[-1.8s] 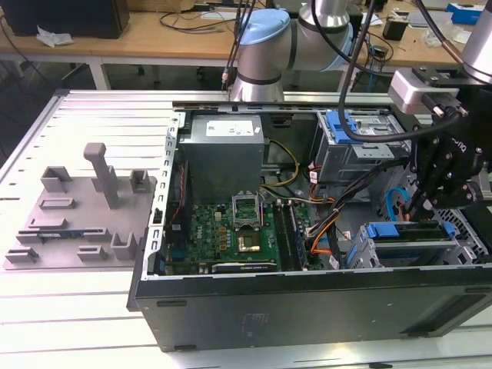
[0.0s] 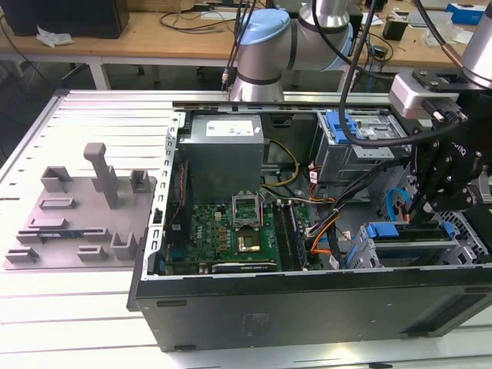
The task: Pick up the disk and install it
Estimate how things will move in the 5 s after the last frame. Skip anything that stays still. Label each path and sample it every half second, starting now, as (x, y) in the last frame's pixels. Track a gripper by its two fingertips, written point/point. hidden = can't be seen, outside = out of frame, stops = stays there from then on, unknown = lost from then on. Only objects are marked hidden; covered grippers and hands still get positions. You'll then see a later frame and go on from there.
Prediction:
gripper: (421, 207)/(423, 211) (420, 208)/(422, 212) (420, 209)/(422, 213) (419, 210)/(421, 213) (419, 211)/(421, 214) (418, 212)/(421, 216) (418, 213)/(420, 217) (417, 214)/(419, 217) (418, 209)/(422, 217) (423, 201)/(428, 209) (427, 195)/(430, 199)

